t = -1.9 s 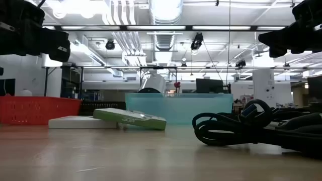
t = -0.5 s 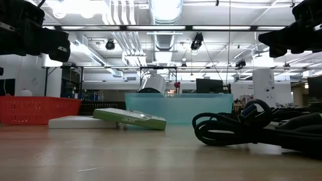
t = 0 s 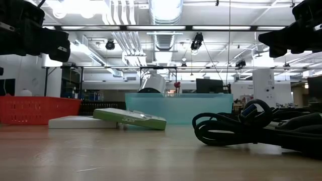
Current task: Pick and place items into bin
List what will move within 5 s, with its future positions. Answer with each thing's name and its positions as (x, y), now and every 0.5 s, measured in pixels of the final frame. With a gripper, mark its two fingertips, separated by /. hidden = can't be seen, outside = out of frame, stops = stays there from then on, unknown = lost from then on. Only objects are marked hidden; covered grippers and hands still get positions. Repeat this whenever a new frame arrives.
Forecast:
robot's left gripper: (66, 45)/(66, 45) (66, 45)/(66, 45) (66, 45)/(66, 45) (66, 45)/(66, 45) (66, 45)/(66, 45) (66, 45)/(66, 45) (66, 45)/(66, 45) (66, 45)/(66, 45) (67, 39)/(66, 39) (75, 30)/(75, 30) (83, 21)/(77, 14)
robot's right gripper: (258, 39)/(258, 39) (258, 39)/(258, 39) (258, 39)/(258, 39) (258, 39)/(258, 39) (258, 39)/(258, 39) (258, 39)/(258, 39) (258, 39)/(258, 39) (258, 39)/(258, 39) (258, 36)/(258, 36) (260, 17)/(259, 18) (259, 11)/(255, 16)

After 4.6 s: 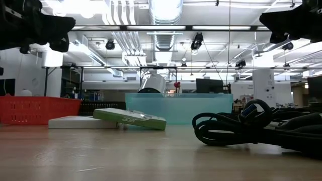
robot's left gripper: (76, 30)/(75, 29) (84, 17)/(77, 10) (95, 23)/(90, 16) (100, 24)/(96, 19) stops
robot's right gripper: (261, 17)/(259, 18) (258, 10)/(254, 16) (247, 26)/(248, 30) (241, 30)/(245, 36) (230, 36)/(241, 40) (231, 58)/(243, 59) (234, 77)/(247, 77) (236, 99)/(249, 96) (238, 111)/(251, 107) (241, 118)/(253, 113) (240, 117)/(251, 113)

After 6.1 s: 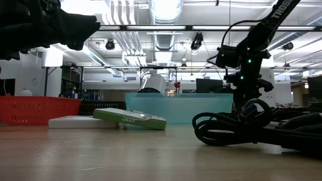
small black and white box: hidden (211, 74) (189, 44) (179, 38) (179, 22) (181, 18) (181, 17) (180, 14) (180, 14) (179, 14) (169, 20)
robot's left gripper: (102, 25)/(97, 20) (101, 23)/(97, 18) (107, 40)/(104, 46) (139, 25)/(139, 33) (165, 16)/(167, 25) (170, 17)/(173, 26) (171, 11)/(175, 22) (179, 8)/(185, 21) (180, 9)/(185, 18) (177, 12)/(181, 18) (169, 28)/(171, 35)
robot's right gripper: (238, 111)/(244, 109) (203, 71)/(208, 73) (182, 38)/(184, 44) (173, 31)/(174, 37) (175, 15)/(174, 23) (177, 10)/(176, 18) (176, 9)/(176, 17) (175, 6)/(175, 14) (175, 6)/(175, 14) (175, 6)/(175, 17) (182, 6)/(180, 17)

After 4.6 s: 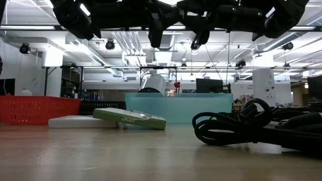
small black and white box: (179, 14) (165, 24) (145, 40) (122, 56) (91, 73) (60, 84) (55, 86) hidden hidden hidden hidden
robot's left gripper: (177, 12)/(180, 18) (165, 30)/(168, 36) (141, 41)/(143, 46) (120, 56)/(123, 59) (90, 75)/(92, 76) (52, 83)/(58, 84) (45, 86)/(51, 87) (45, 85)/(52, 87) (103, 66)/(104, 56) (15, 63)/(34, 49) outside
robot's right gripper: (176, 4)/(176, 15) (183, 9)/(181, 19) (187, 36)/(185, 42) (192, 54)/(190, 58) (194, 57)/(191, 59) (194, 57)/(191, 59) (194, 57)/(191, 59) (194, 57)/(191, 59) (194, 57)/(191, 59) (194, 58)/(191, 59) (193, 55)/(190, 57)

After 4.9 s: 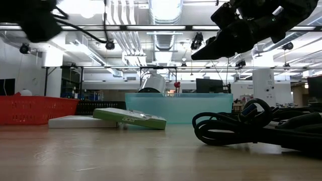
small blue box: hidden hidden hidden hidden hidden hidden hidden hidden (55, 77) (38, 83) (32, 86)
robot's left gripper: outside outside outside outside outside outside outside (18, 92)/(20, 89) (54, 77)/(59, 79) (32, 83)/(37, 87) (29, 85)/(36, 90)

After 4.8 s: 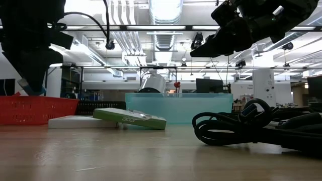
robot's left gripper: (29, 86)/(35, 91) (30, 84)/(37, 90) (74, 74)/(79, 75) (144, 54)/(148, 52) (145, 85)/(148, 86) (137, 93)/(139, 95) (135, 100)/(136, 102) (136, 103)/(137, 104) (138, 116)/(138, 118) stops

